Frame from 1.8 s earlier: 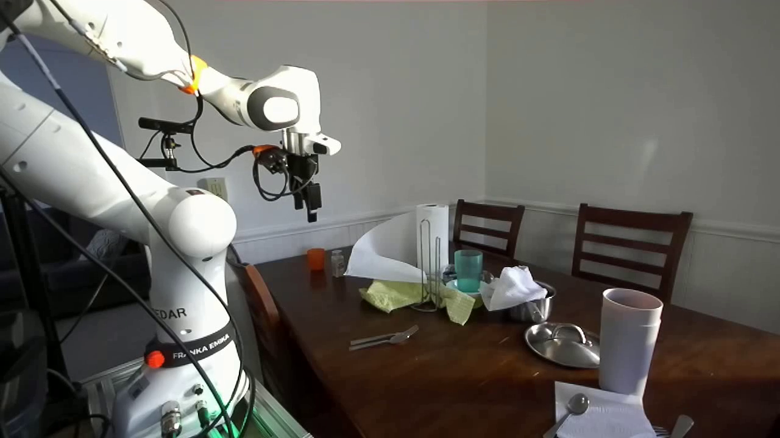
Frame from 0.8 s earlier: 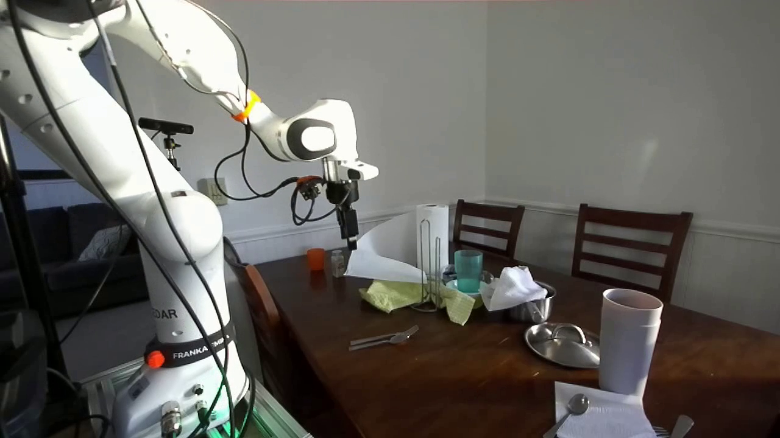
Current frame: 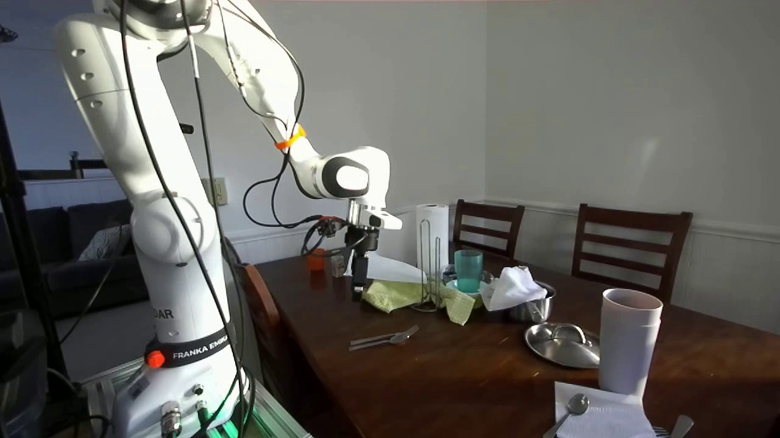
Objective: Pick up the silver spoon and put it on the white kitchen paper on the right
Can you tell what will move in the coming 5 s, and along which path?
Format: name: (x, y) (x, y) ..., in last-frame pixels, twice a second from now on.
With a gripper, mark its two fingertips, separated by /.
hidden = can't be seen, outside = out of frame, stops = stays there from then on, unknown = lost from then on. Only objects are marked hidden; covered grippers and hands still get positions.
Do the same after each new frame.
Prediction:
gripper: (358, 300)/(357, 290) (361, 324)/(361, 310) (358, 331)/(360, 315) (357, 336)/(359, 320) (365, 342)/(369, 324) (371, 345)/(374, 331) (375, 346)/(376, 335) (378, 344)/(378, 335) stops

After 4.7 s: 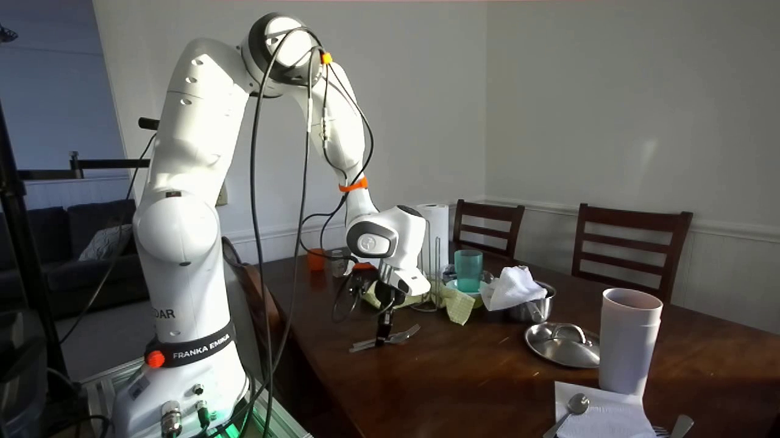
silver spoon: (379, 343) (379, 343) (379, 343) (379, 343) (380, 345) (385, 343) (410, 325) (469, 303) (514, 324) (533, 361) (537, 367)
gripper: (380, 345)/(380, 337) (382, 346)/(383, 337) (378, 348)/(379, 338) (379, 349)/(379, 339) (379, 350)/(380, 340) (380, 349)/(380, 347) (405, 325)/(405, 323) (468, 302)/(467, 301) (521, 320)/(519, 319) (542, 366)/(540, 365) (544, 365)/(542, 364)

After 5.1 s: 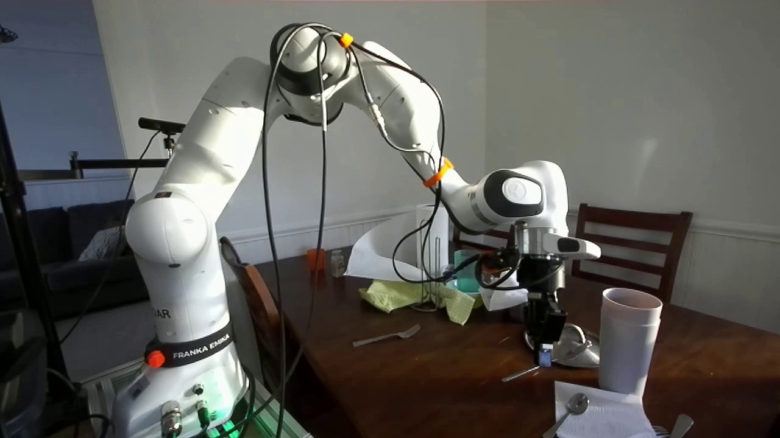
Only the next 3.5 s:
silver spoon: (537, 367) (565, 406) (575, 425) (579, 414) (581, 420) stops
gripper: (545, 367)/(543, 366) (566, 407)/(563, 406) (576, 434)/(573, 432) (582, 417)/(578, 416) (587, 426)/(580, 424) (608, 429)/(575, 420) (608, 415)/(558, 406) (558, 370)/(513, 360)

